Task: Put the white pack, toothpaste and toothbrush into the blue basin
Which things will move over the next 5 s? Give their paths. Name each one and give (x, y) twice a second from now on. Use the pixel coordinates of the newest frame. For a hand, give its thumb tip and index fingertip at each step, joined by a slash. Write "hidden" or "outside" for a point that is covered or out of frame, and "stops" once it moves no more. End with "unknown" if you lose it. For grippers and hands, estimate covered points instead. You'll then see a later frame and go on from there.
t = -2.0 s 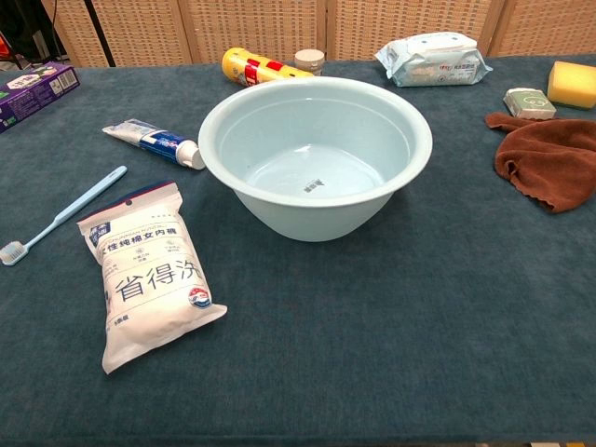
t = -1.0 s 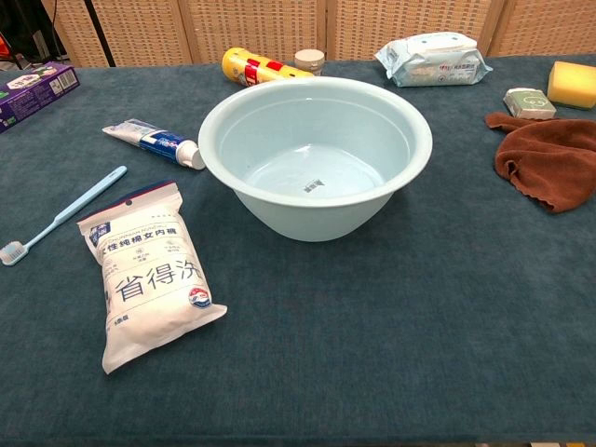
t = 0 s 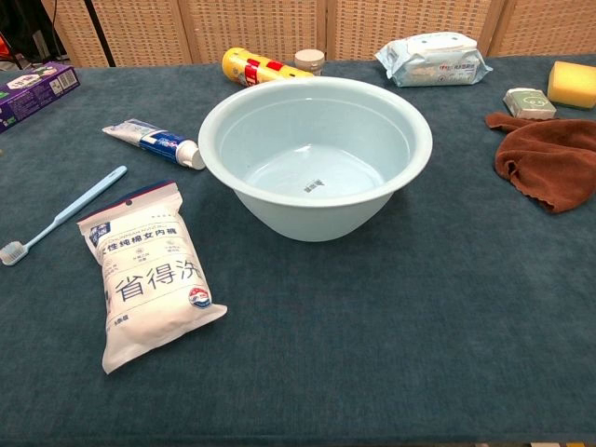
white soft pack: (149, 277) (149, 277) (149, 277) (149, 277) (149, 277) (155, 271) (166, 254) (161, 246) (152, 234) (143, 203) (129, 159)
left robot hand: outside (1, 264)/(61, 170) (11, 278)/(102, 183) (46, 291)/(136, 206) (84, 301)/(172, 223) (119, 304)/(200, 232) (134, 274)/(197, 223) (130, 264)/(187, 219) (118, 244)/(168, 209) (109, 213)/(147, 181) (76, 170)/(128, 133)

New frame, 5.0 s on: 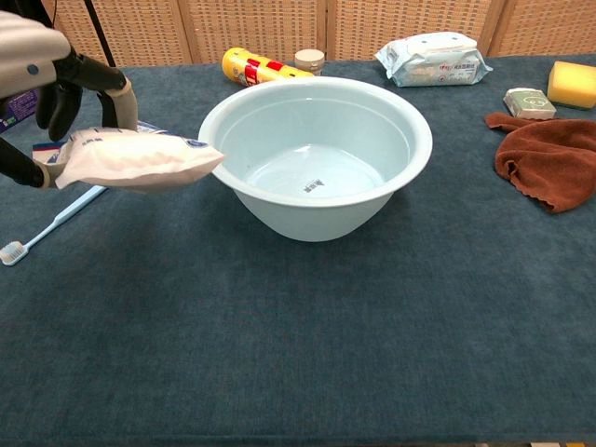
white soft pack: (129, 159) (179, 81) (256, 60) (294, 108) (286, 164) stops
left robot hand: (76, 170)/(128, 133) (134, 98)/(168, 53) (221, 79)/(245, 33) (259, 110)/(287, 59) (232, 129)/(271, 55) (178, 125)/(221, 47) (89, 122)/(135, 50) (77, 138)/(123, 74) (99, 152)/(137, 93) (128, 153)/(161, 99) (147, 155)/(177, 110)

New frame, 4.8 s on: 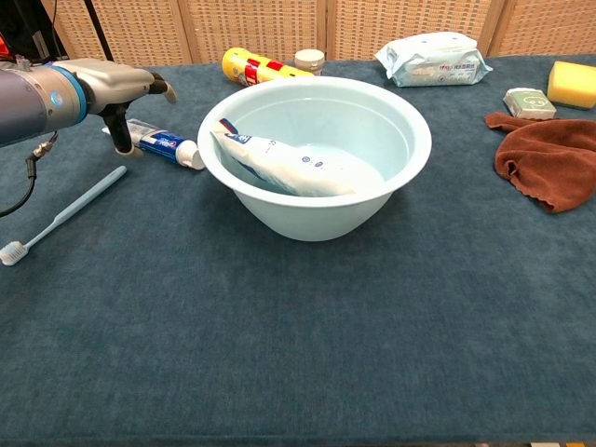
blue and white toothpaste tube: (157, 143) (157, 143) (156, 139) (155, 128) (145, 110) (143, 65) (183, 17) (266, 12) (347, 38) (354, 95) (357, 153)
left robot hand: (143, 154)/(175, 102) (155, 157)/(180, 122) (165, 153)/(181, 129) (167, 139)/(178, 113) (156, 120)/(164, 90) (155, 72)/(158, 39) outside (332, 15)/(337, 0) (366, 45)/(372, 7) (353, 83)/(376, 24) (330, 49)/(362, 6)

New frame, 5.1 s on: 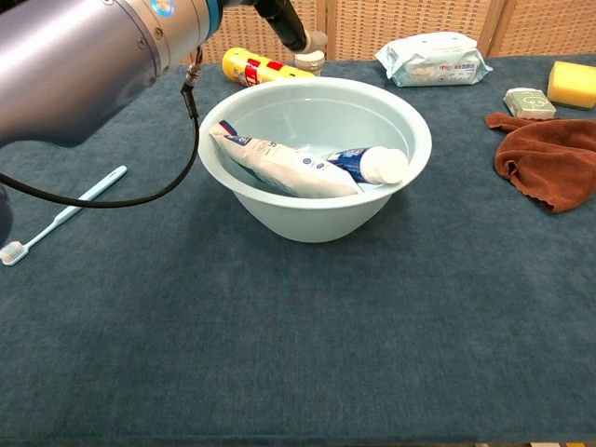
left robot hand: (326, 39)/(359, 0) (199, 71)/(243, 11) (59, 118)/(110, 65) (3, 140)/(44, 107) (7, 150)/(31, 130) (5, 174)/(33, 156) (0, 212)/(44, 183) (0, 234)/(32, 201) (0, 233)/(10, 197) (0, 253)/(5, 217) (0, 267)/(3, 230)

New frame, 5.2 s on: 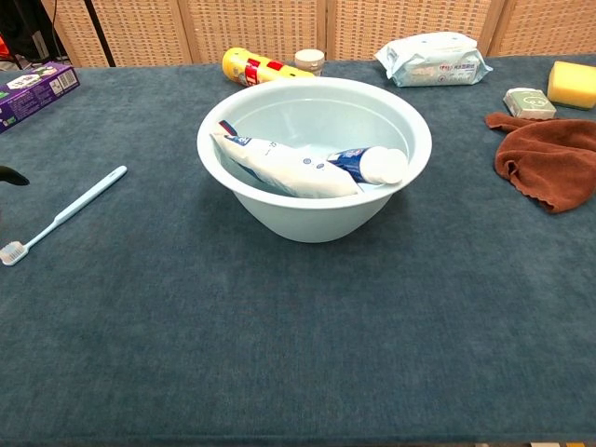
light blue toothbrush: (64, 215) (64, 215) (64, 215) (64, 215) (64, 215) (68, 215) (77, 212) (91, 205) (110, 195) stops
left robot hand: (0, 266)/(0, 230) outside outside (0, 296)/(0, 258) (0, 291)/(2, 256) (0, 284)/(21, 256) (20, 269)/(57, 244) (45, 254)/(81, 227) (65, 238)/(103, 203) (72, 195)/(110, 159) (96, 192)/(125, 164)

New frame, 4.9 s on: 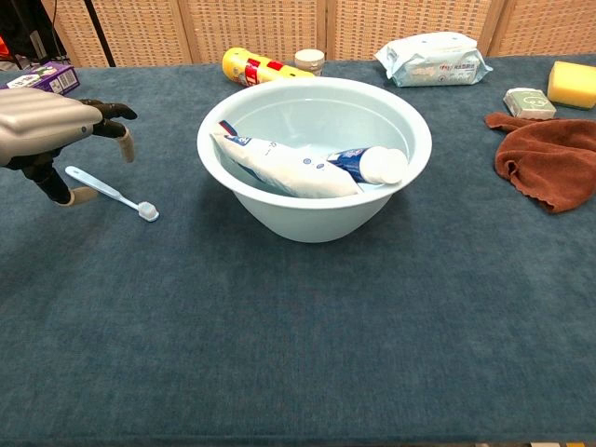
light blue toothbrush: (113, 194) (113, 194) (113, 194) (113, 194) (112, 194) (111, 194) (108, 191) (83, 154) (91, 102) (183, 47) (296, 73)
left robot hand: (97, 193)/(129, 161) (93, 189)/(108, 174) (82, 188)/(96, 175) (92, 194)/(105, 181) (96, 197)/(109, 184) (94, 199)/(108, 186) (93, 193)/(105, 182) (71, 156)/(80, 146) (79, 107)/(88, 95) (168, 54)/(176, 39) (267, 77)/(275, 63)

